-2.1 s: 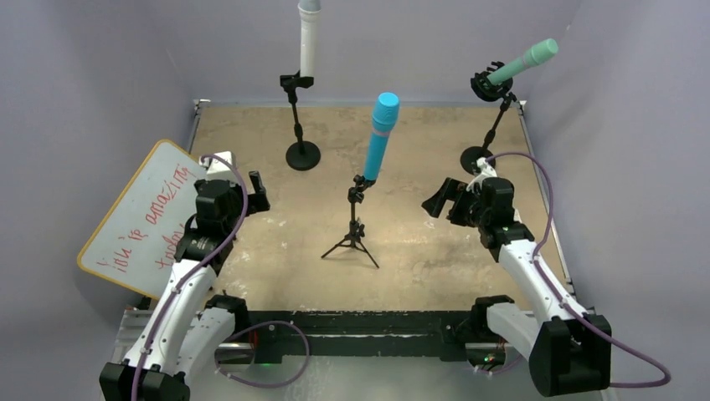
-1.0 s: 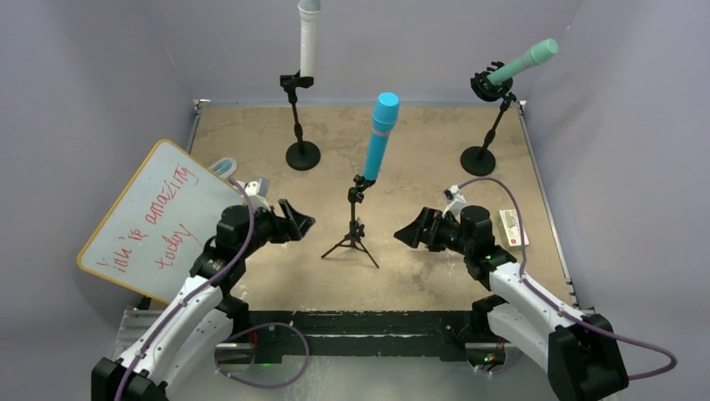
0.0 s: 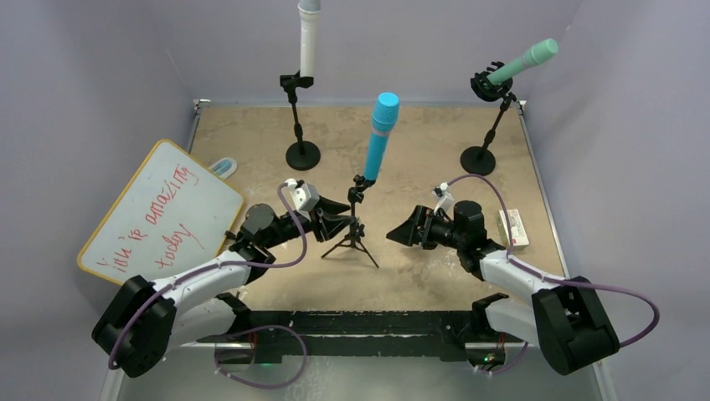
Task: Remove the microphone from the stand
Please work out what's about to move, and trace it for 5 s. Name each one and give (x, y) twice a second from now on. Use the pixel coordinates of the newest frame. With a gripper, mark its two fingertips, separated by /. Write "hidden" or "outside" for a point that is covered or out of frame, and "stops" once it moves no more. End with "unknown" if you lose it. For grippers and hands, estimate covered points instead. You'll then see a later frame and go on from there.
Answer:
robot's left gripper: (351, 208)/(356, 217) (360, 208)/(361, 211) (366, 212)/(368, 215) (359, 211)/(364, 218) (357, 209)/(365, 221) (358, 206)/(367, 219) (361, 208)/(366, 214) (362, 208)/(364, 210) (359, 203)/(362, 205) stops
robot's right gripper: (387, 234)/(403, 236) (387, 234)/(397, 235) (376, 222)/(381, 222) (365, 229)/(369, 231) (366, 227)/(368, 229) (366, 229)/(368, 230) (364, 233)/(365, 234) (363, 229)/(364, 228) (364, 226)/(369, 222) (363, 226)/(368, 228) (364, 227)/(365, 228)

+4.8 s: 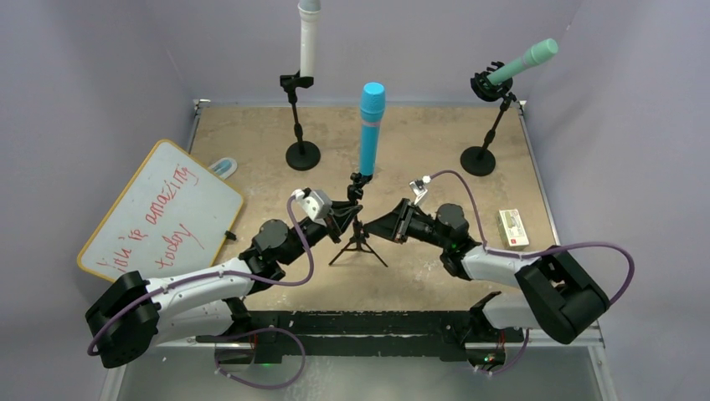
robot's right gripper: (363, 226)/(365, 227) (365, 225)/(368, 223) (368, 226)/(377, 224) (365, 224)/(368, 225) (362, 221)/(364, 220) (363, 223)/(368, 218) (366, 219)/(380, 219) (365, 226)/(371, 235) (363, 218)/(366, 223) (361, 219)/(365, 224) (360, 218)/(361, 219)

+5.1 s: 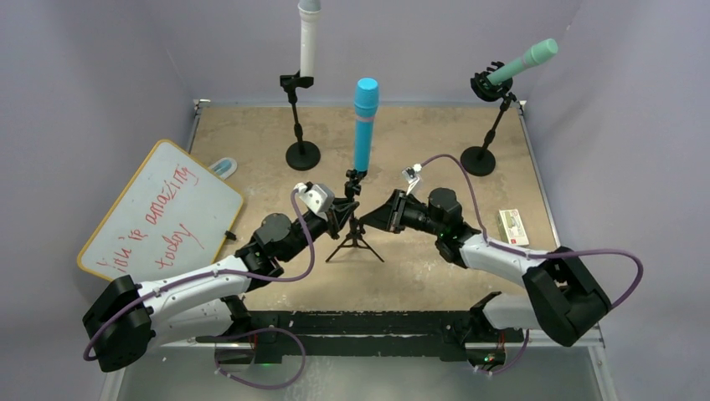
blue microphone: (365, 124) (366, 125) (365, 124) (365, 124) (365, 125) (362, 124) (363, 125) (363, 125) (363, 126) (362, 129) (360, 139)
robot's right gripper: (361, 218)/(363, 218) (364, 217)/(369, 214) (364, 218)/(371, 220) (362, 220)/(366, 223) (360, 222)/(362, 224) (360, 221)/(361, 221) (359, 223)/(366, 219) (361, 219)/(367, 220) (359, 222)/(364, 226) (374, 211)/(383, 214) (378, 210)/(389, 206)

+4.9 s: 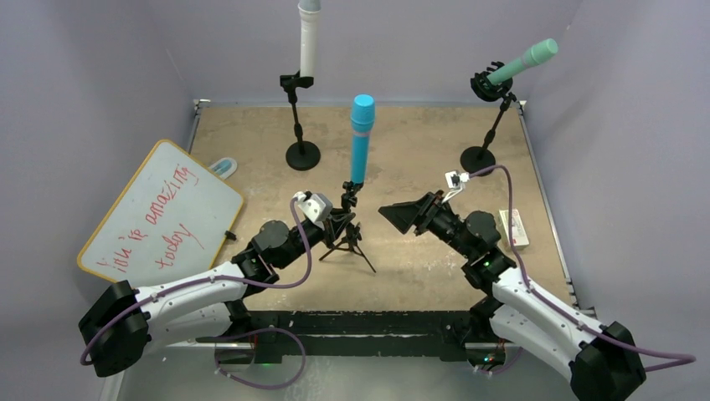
blue microphone: (361, 138) (359, 140) (343, 160) (345, 170) stops
robot's left gripper: (352, 210)/(354, 213) (353, 212)/(355, 215) (351, 220)/(356, 226) (346, 221)/(355, 231) (331, 221)/(345, 232) (319, 208)/(340, 215) (313, 191)/(337, 202) (329, 173)/(354, 188) (337, 170)/(357, 184) (346, 167)/(358, 175) (344, 170)/(355, 178)
robot's right gripper: (380, 208)/(392, 204) (369, 208)/(381, 203) (363, 209)/(375, 206) (364, 210)/(376, 207) (364, 203)/(381, 198) (357, 184)/(377, 172) (349, 202)/(367, 191) (345, 214)/(361, 205) stops

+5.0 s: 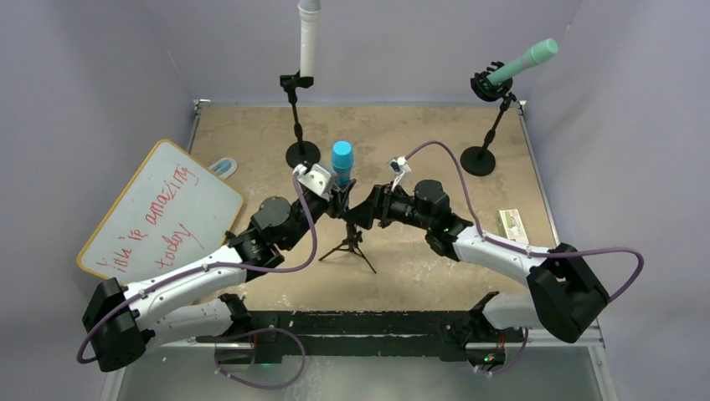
blue microphone: (343, 174) (328, 158) (299, 184) (287, 212) (282, 226) (278, 229) (270, 228) (253, 229) stops
robot's left gripper: (344, 170)/(354, 178) (330, 152)/(342, 160) (285, 183)/(297, 185) (275, 204)/(286, 206) (280, 212)/(290, 215) (272, 214)/(282, 216) (264, 213)/(276, 216) (248, 204)/(266, 208) (265, 185)/(285, 189) (261, 191)/(281, 194) (260, 193)/(280, 196)
robot's right gripper: (344, 214)/(358, 209) (344, 214)/(358, 209) (343, 215)/(357, 210) (342, 205)/(358, 197) (345, 204)/(362, 196) (347, 202)/(365, 196) (348, 204)/(366, 198) (348, 204)/(367, 197) (345, 191)/(367, 179) (331, 217)/(354, 201) (337, 236)/(355, 219)

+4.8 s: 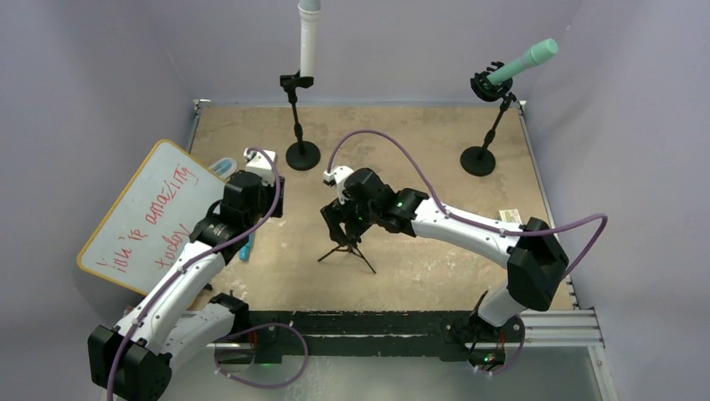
black tripod microphone stand: (349, 237) (348, 233) (343, 224) (353, 172) (367, 147) stops
robot's right gripper: (332, 235)/(353, 217) (337, 233)/(354, 217) (332, 222)/(351, 207) (344, 160)/(365, 153) (363, 126)/(383, 124) (361, 134)/(372, 131) (363, 137)/(384, 132) (372, 123)/(392, 118) (358, 130)/(377, 125) (361, 122)/(372, 120) (359, 127)/(369, 123)

